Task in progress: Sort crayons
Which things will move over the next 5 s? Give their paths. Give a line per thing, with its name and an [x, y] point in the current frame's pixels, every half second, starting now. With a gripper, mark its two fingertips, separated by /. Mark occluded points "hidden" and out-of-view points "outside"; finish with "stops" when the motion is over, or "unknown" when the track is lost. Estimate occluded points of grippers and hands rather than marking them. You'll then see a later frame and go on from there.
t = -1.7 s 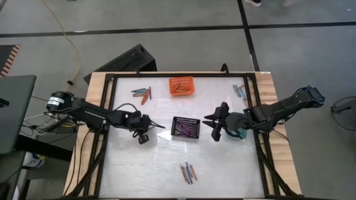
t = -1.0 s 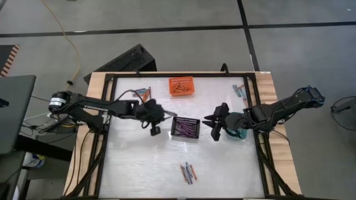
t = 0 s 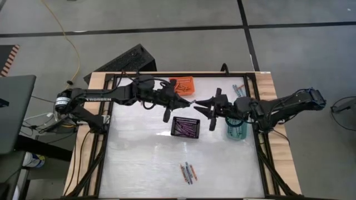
teal crayon: [189, 104] [189, 104] [189, 104] [189, 103] [198, 107] [207, 110] hidden hidden [236, 127] [236, 127] hidden
robot's left gripper: [190, 104]/[190, 104] [191, 103]/[191, 103] [191, 103]/[191, 103] [191, 103]/[191, 103] [192, 103]/[192, 103] [183, 99]/[184, 105] [174, 109]/[175, 116] [175, 114]/[176, 120] [174, 113]/[176, 120] [163, 97]/[166, 103] [153, 104]/[155, 109]
robot's right gripper: [194, 106]/[196, 101] [195, 103]/[196, 99] [193, 102]/[193, 97] [191, 101]/[191, 99] [191, 101]/[191, 101] [200, 106]/[200, 106] [233, 114]/[233, 114] [235, 122]/[235, 122] [233, 121]/[237, 120] [231, 122]/[236, 121] [221, 128]/[223, 126]

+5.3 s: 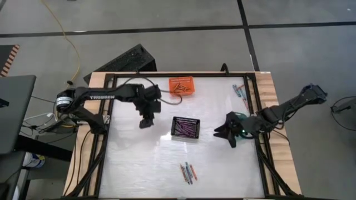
orange crayon: [184, 173] [184, 173] [184, 173] [184, 173] [184, 173] [184, 173] [184, 173] [183, 173] [183, 172] [179, 172] [173, 170]
robot's left gripper: [155, 118]/[154, 124] [160, 128]/[159, 134] [168, 143]/[166, 150] [169, 152]/[165, 159] [182, 164]/[177, 169] [184, 165]/[180, 169] [183, 165]/[180, 167] [182, 166]/[179, 168] [176, 167]/[176, 167] [171, 168]/[171, 168] [167, 162]/[167, 162]
robot's right gripper: [214, 135]/[214, 131] [210, 143]/[211, 138] [204, 151]/[203, 146] [199, 171]/[198, 165] [201, 179]/[199, 173] [204, 181]/[203, 175] [205, 181]/[203, 175] [204, 180]/[203, 174] [204, 180]/[203, 174] [204, 179]/[203, 173] [206, 170]/[206, 164]

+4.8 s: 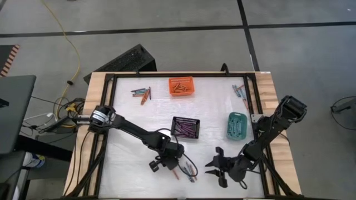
orange crayon: [174, 172] [171, 166] [171, 166] hidden hidden hidden hidden hidden [175, 87] [177, 86] [180, 87]
robot's left gripper: [169, 166]/[169, 166] [168, 156]/[168, 156] [169, 162]/[168, 163] [173, 165]/[169, 169] [171, 166]/[171, 166] [170, 164]/[170, 164] [172, 148]/[172, 148] [176, 116]/[176, 116] [177, 85]/[177, 85] [182, 79]/[182, 79] [185, 79]/[185, 79]
robot's right gripper: [206, 173]/[205, 167] [206, 169]/[206, 164] stops

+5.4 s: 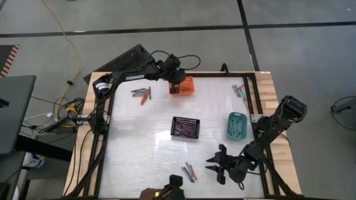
robot's left gripper: [183, 81]/[183, 81] [182, 81]/[182, 84] [184, 83]/[183, 89] [184, 111]/[181, 117] [170, 145]/[165, 151] [157, 164]/[153, 170] [154, 169]/[150, 175] [155, 166]/[153, 172] [160, 166]/[158, 172] [162, 167]/[159, 173] [162, 168]/[160, 174]
robot's right gripper: [206, 167]/[206, 162] [206, 167]/[207, 162] [206, 168]/[206, 163] [204, 172]/[205, 167] [201, 172]/[201, 166] [192, 172]/[192, 163] [184, 171]/[184, 162] [188, 166]/[190, 159] [189, 167]/[191, 161] stops

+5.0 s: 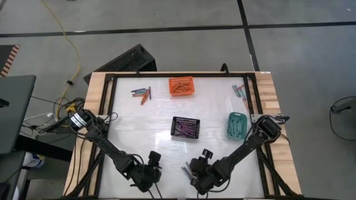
robot's right gripper: [191, 166]/[193, 160] [189, 168]/[192, 163] [190, 168]/[192, 163] [191, 168]/[193, 163] [197, 164]/[199, 159] [197, 164]/[200, 159] [204, 168]/[207, 162] [201, 175]/[204, 169] [197, 180]/[200, 172] [199, 180]/[201, 173] [202, 172]/[202, 170]

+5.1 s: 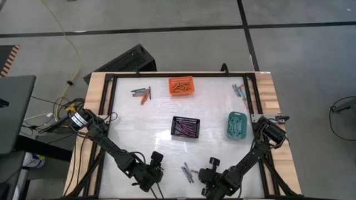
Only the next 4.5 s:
orange crayon: [199, 173] [204, 163] [201, 147] [190, 118] [182, 88] stops
robot's left gripper: [164, 170]/[161, 176] [164, 170]/[161, 176] [169, 159]/[167, 165] [172, 140]/[170, 145] [167, 138]/[166, 144] [150, 122]/[152, 129] [135, 109]/[139, 115] [131, 105]/[136, 110] [152, 121]/[152, 127] [167, 146]/[164, 152]
robot's right gripper: [202, 171]/[202, 170] [207, 162]/[207, 162] [204, 146]/[204, 146] [197, 109]/[197, 109] [188, 90]/[188, 90] [185, 84]/[185, 84] [181, 86]/[181, 86] [180, 85]/[181, 83] [186, 91]/[186, 88] [200, 127]/[199, 123]

